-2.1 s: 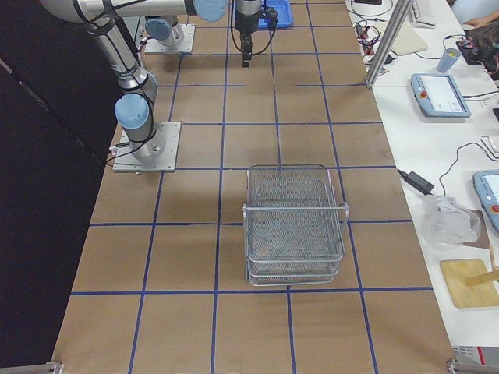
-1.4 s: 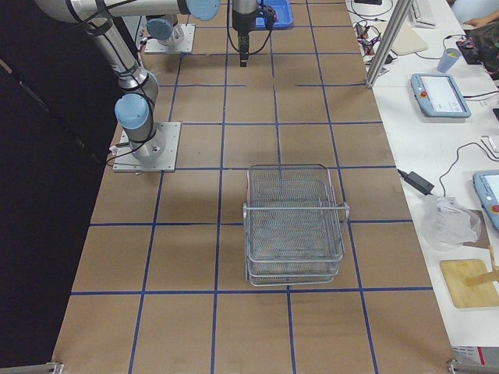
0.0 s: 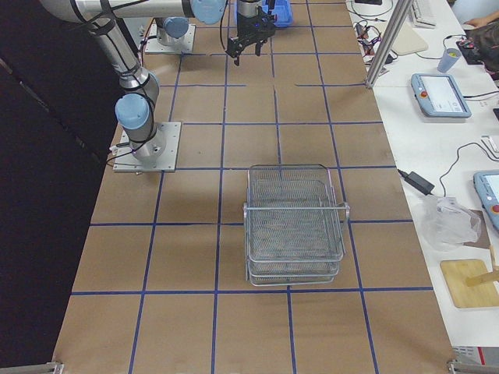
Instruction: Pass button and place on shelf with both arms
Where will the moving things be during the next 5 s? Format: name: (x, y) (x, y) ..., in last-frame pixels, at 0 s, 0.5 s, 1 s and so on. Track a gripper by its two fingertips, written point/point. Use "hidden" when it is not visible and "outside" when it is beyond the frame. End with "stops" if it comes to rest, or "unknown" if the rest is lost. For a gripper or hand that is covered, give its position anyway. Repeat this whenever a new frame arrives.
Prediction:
red push button: hidden hidden hidden (275, 12) (283, 18) (287, 26) (284, 36) (278, 42) (273, 44) (268, 46) hidden
robot's left gripper: (266, 2)/(268, 11) (264, 8)/(266, 17) (264, 12)/(265, 16) (272, 7)/(271, 10) (281, 9)/(277, 11) (289, 26)/(283, 26) (286, 38)/(279, 38) (282, 45)/(274, 45) (275, 47)/(267, 47) stops
robot's right gripper: (257, 56)/(237, 64) (260, 56)/(238, 63) (260, 56)/(238, 62) (259, 58)/(237, 63) (259, 61)/(239, 67) (260, 61)/(241, 69) (267, 59)/(247, 67) (270, 54)/(249, 62) (268, 52)/(255, 67) (271, 47)/(257, 64) (278, 42)/(257, 53)

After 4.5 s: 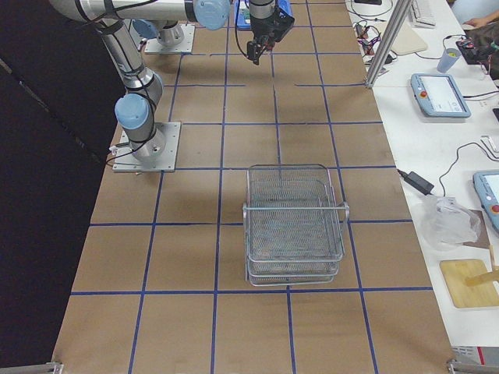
red push button: (268, 46) hidden hidden hidden hidden hidden hidden hidden (267, 49) (266, 70) (263, 109)
robot's left gripper: (274, 46)/(266, 46) (274, 46)/(266, 46) (274, 46)/(266, 46) (273, 44)/(266, 45) (273, 44)/(265, 45) (273, 44)/(265, 44) (273, 43)/(265, 44) (277, 40)/(266, 41) (286, 30)/(264, 33) (286, 5)/(267, 12) outside
robot's right gripper: (271, 47)/(257, 64) (278, 42)/(257, 52) (283, 40)/(261, 47) (280, 41)/(258, 46) (278, 42)/(255, 46) (276, 43)/(255, 46) (273, 43)/(257, 46) (270, 42)/(260, 44) (271, 43)/(261, 45) (276, 57)/(266, 60) (269, 96)/(261, 103)

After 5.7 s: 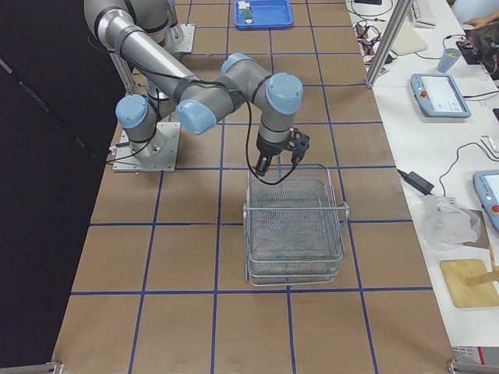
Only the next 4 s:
red push button: (258, 167) (261, 180) (263, 193) stops
robot's right gripper: (265, 165)/(260, 175) (272, 178)/(269, 188) (275, 175)/(272, 195) (279, 153)/(278, 176) (287, 97)/(289, 116) (265, 65)/(263, 81) (250, 51)/(248, 66) stops

